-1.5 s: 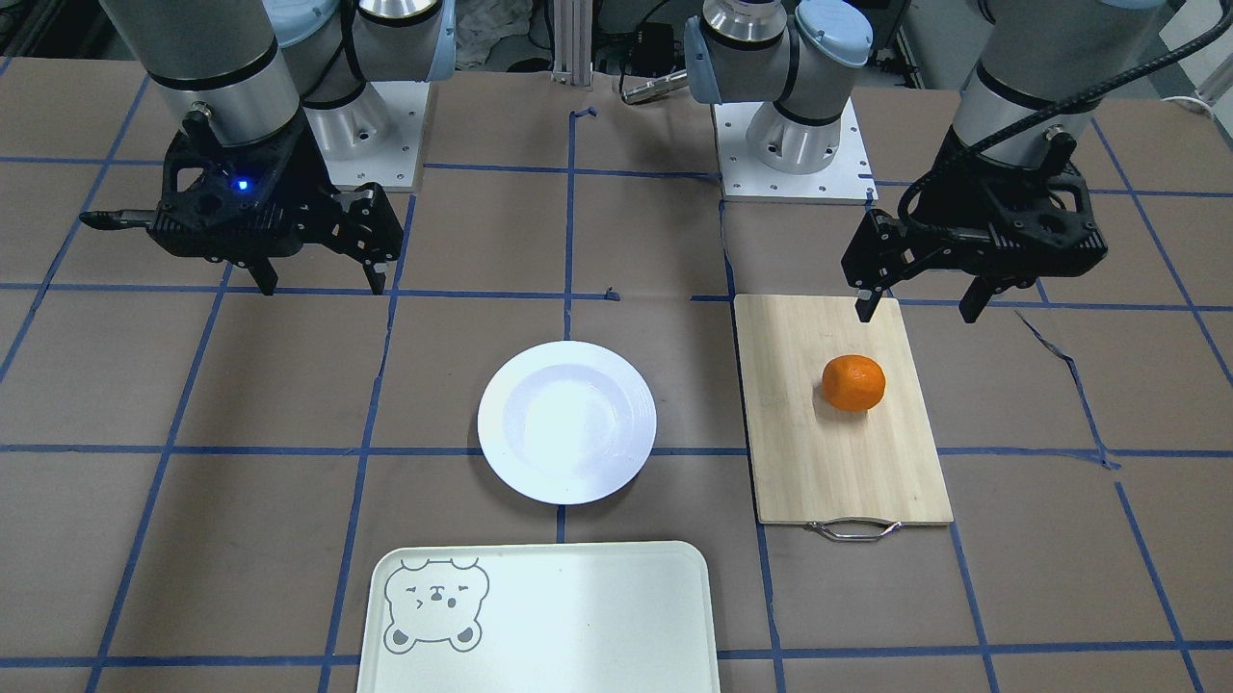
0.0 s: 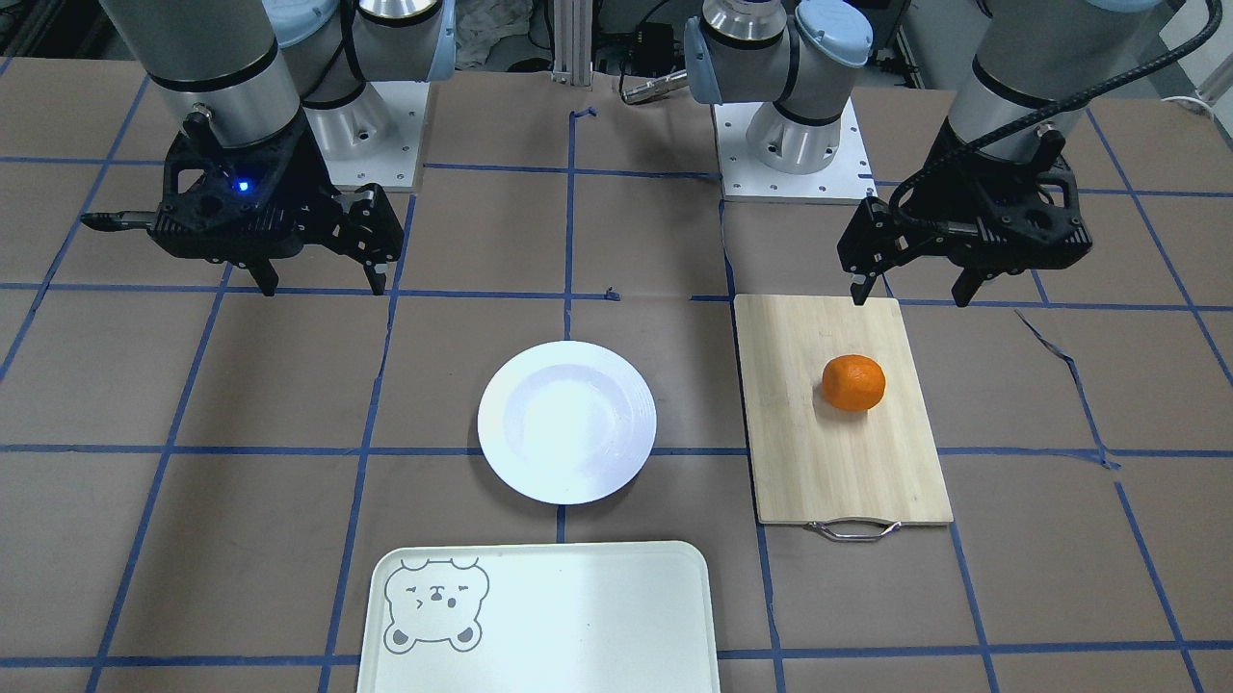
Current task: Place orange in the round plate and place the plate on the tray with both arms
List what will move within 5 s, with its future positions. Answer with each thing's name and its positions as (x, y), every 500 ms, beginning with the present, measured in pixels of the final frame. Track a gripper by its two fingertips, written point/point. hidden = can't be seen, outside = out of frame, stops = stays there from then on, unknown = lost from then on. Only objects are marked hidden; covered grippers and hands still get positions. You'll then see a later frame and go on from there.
orange: (853, 383) (853, 383) (853, 383) (853, 383) (853, 383) (853, 383) (853, 383) (852, 383) (851, 383) (836, 392) (804, 412)
robot's left gripper: (951, 300)/(859, 300) (954, 301)/(863, 301) (954, 303)/(864, 304) (940, 322)/(854, 322) (937, 350)/(863, 345) (912, 377)/(845, 372) (892, 387)/(828, 381) (886, 389)/(824, 383) (883, 391)/(822, 385) (870, 389)/(825, 385) (878, 415)/(829, 413)

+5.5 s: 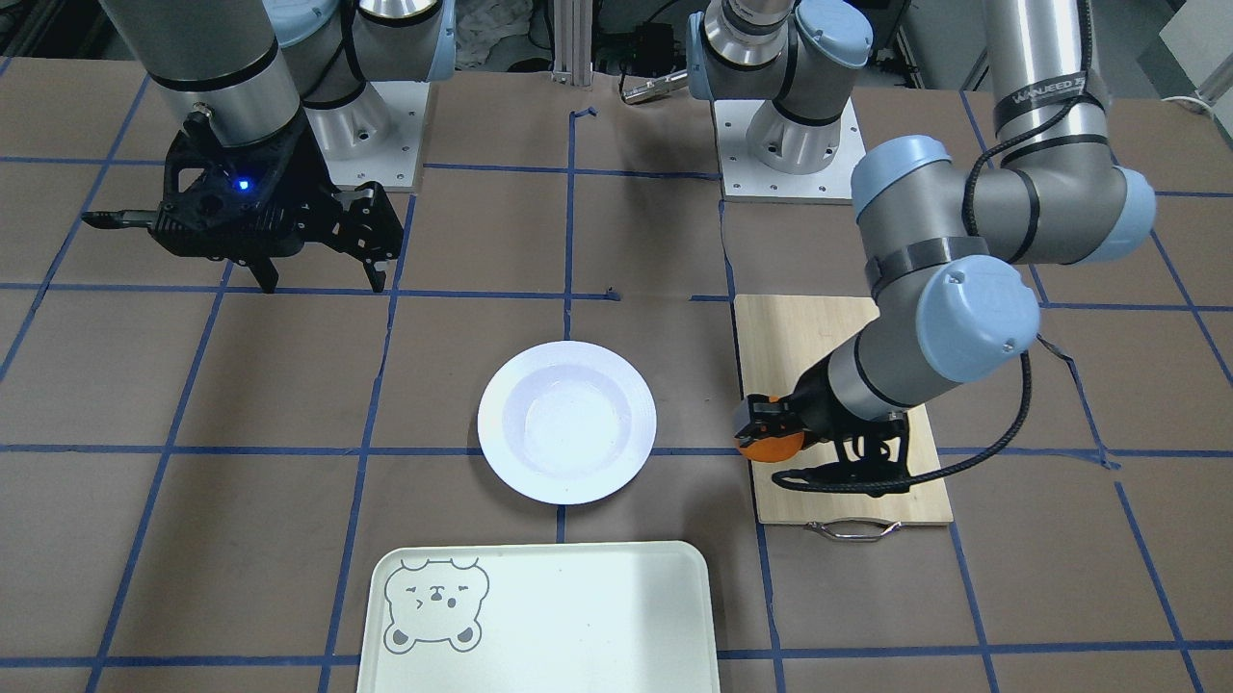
orange: (771, 433) (694, 429) (617, 425) (581, 429) (583, 439) stops
robot's left gripper: (798, 439)/(746, 438) (668, 442)/(615, 440) (621, 426)/(569, 425) (639, 420)/(567, 423) (789, 452)/(717, 464) (887, 456)/(821, 478) (896, 454)/(830, 476) stops
robot's right gripper: (377, 285)/(279, 286) (376, 286)/(278, 286) (376, 286)/(277, 286) (371, 289)/(273, 289) (365, 302)/(270, 302) (431, 396)/(351, 402) (504, 437)/(440, 448) (521, 435)/(463, 448) (528, 427)/(472, 439) (534, 420)/(479, 431) (546, 414)/(491, 426)

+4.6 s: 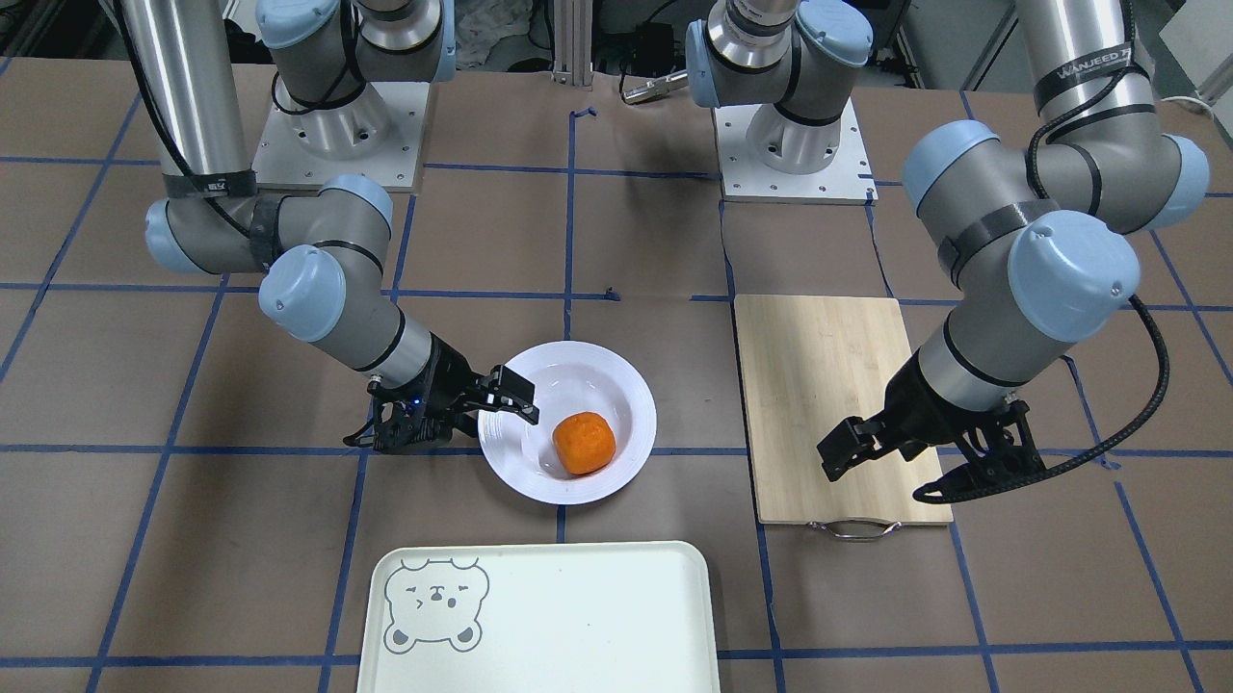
orange: (584, 443) (587, 443) (589, 444) (592, 446) (594, 461) (601, 546) (605, 620) (593, 649) (581, 679) (575, 689) (571, 691)
white round plate: (566, 422) (569, 422) (572, 423) (575, 424) (576, 439) (574, 527) (571, 602) (563, 622) (555, 641) stops
robot's left gripper: (899, 452)/(831, 471) (896, 451)/(828, 471) (894, 451)/(826, 470) (892, 450)/(824, 469) (892, 450)/(824, 469) (892, 450)/(824, 469) (885, 444)/(814, 462) (890, 432)/(815, 449) (890, 431)/(815, 448) (892, 427)/(816, 444) (896, 370)/(815, 383)
robot's right gripper: (536, 419)/(481, 431) (546, 414)/(492, 426) (547, 415)/(497, 424) (541, 419)/(508, 423) (526, 426)/(522, 427) (516, 476)/(511, 476) (511, 617)/(507, 616) (505, 649)/(499, 649) (483, 660)/(442, 652) (428, 608)/(344, 600) (373, 470)/(272, 461)

